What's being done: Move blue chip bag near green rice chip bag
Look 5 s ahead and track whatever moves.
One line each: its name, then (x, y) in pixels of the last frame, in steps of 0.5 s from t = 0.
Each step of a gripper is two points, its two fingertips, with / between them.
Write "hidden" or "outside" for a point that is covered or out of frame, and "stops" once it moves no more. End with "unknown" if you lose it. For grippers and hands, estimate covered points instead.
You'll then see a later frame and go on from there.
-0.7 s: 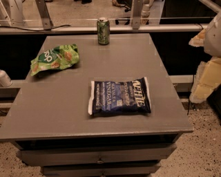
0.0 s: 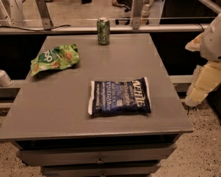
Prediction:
blue chip bag: (119, 97) (119, 97) (119, 97) (118, 99) (114, 96) (111, 87) (106, 76) (102, 67) (98, 62) (94, 58) (89, 56)
robot gripper: (189, 104)/(186, 48) (165, 108)/(166, 59) (141, 113)/(146, 71) (122, 113)/(129, 83) (118, 101)/(123, 85) (116, 89)/(120, 78) (111, 77)/(115, 67) (107, 68)/(111, 59) (103, 63)/(107, 54) (98, 60)/(102, 51) (93, 58)/(97, 50)

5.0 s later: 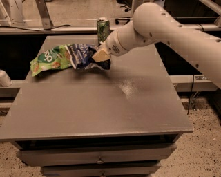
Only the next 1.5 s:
robot gripper: (93, 58)/(97, 50) (92, 57)/(95, 49) (90, 61)/(96, 49) (87, 68)/(96, 48)

